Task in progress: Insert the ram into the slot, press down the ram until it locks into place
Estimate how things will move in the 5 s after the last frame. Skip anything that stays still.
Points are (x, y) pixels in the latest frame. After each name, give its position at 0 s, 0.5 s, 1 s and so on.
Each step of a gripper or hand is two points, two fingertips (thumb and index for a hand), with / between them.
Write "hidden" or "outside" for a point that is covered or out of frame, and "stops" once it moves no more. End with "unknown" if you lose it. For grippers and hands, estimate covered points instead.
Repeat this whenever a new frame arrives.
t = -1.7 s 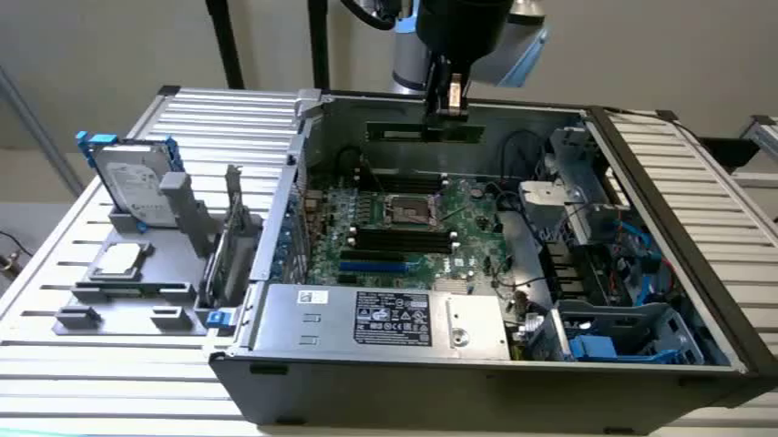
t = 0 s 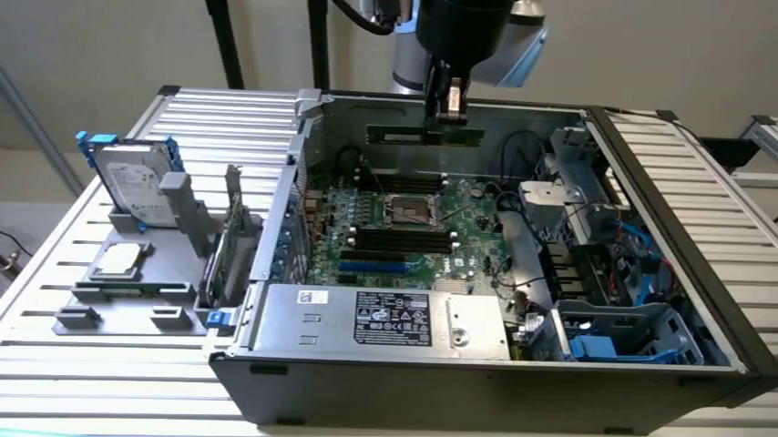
green RAM stick: (425, 136) (426, 140) (425, 144) (422, 149) (419, 154) (416, 159) (415, 166) (415, 172) (413, 178) (412, 185) (411, 191)
gripper: (434, 130)/(434, 132) (435, 134)/(435, 136) (435, 138)/(435, 140) (433, 143)/(433, 145) (427, 147)/(427, 149) (425, 152)/(425, 154) (424, 158)/(424, 160) (423, 165)/(423, 167) (421, 170)/(421, 172) (420, 176)/(420, 178) (419, 182)/(419, 184)

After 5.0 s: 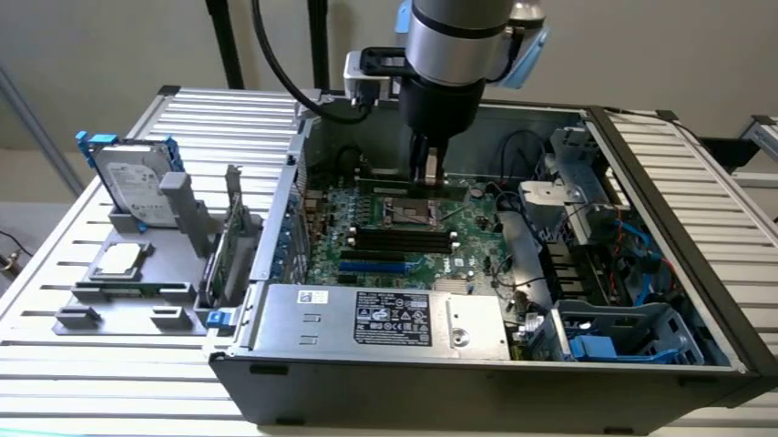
green RAM stick: (411, 191) (411, 192) (410, 194) (410, 196) (409, 199) (408, 204) (407, 208) (406, 213) (406, 217) (405, 221) (405, 225)
gripper: (419, 182)/(419, 184) (418, 187)/(418, 189) (417, 188)/(417, 190) (417, 188)/(417, 190) (416, 191)/(416, 193) (415, 197)/(415, 198) (414, 201)/(414, 202) (412, 204)/(412, 206) (412, 210)/(412, 212) (411, 215)/(411, 216) (410, 217)/(410, 219)

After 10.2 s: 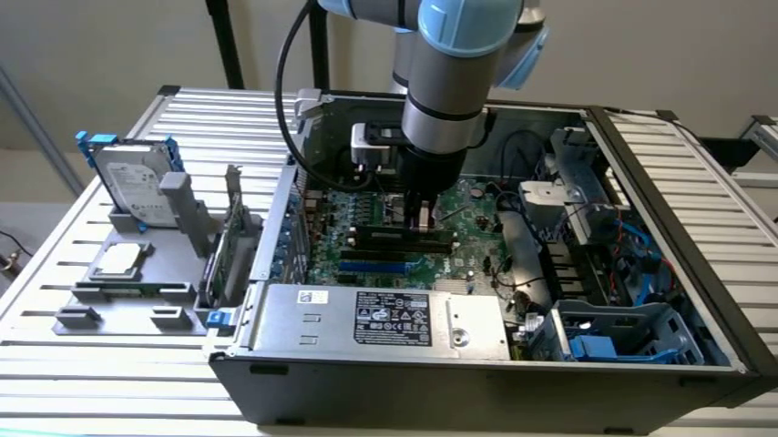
human hand on the right: outside outside outside outside outside outside outside outside (75, 123)/(72, 136) (155, 98)/(156, 110) (234, 73)/(241, 84)

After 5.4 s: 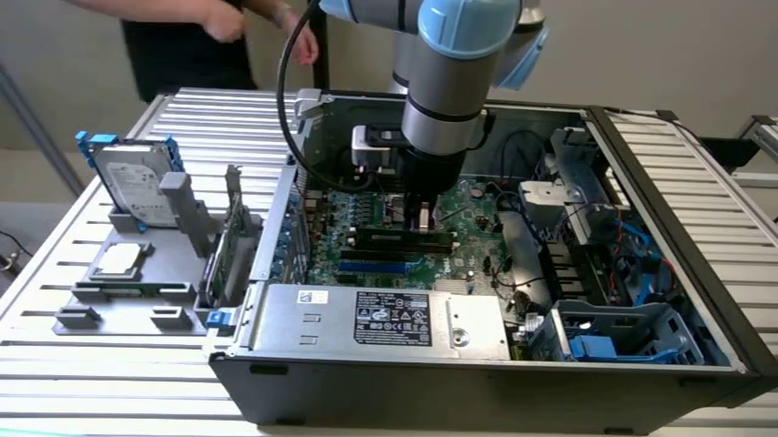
human hand on the left: (243, 23)/(238, 35) (396, 17)/(390, 29) (548, 12)/(541, 23) (639, 8)/(632, 19) outside outside outside outside outside outside outside
human hand on the right: (298, 53)/(309, 63) (437, 42)/(448, 51) (576, 30)/(587, 39) (659, 23)/(671, 32) outside outside outside outside outside outside outside

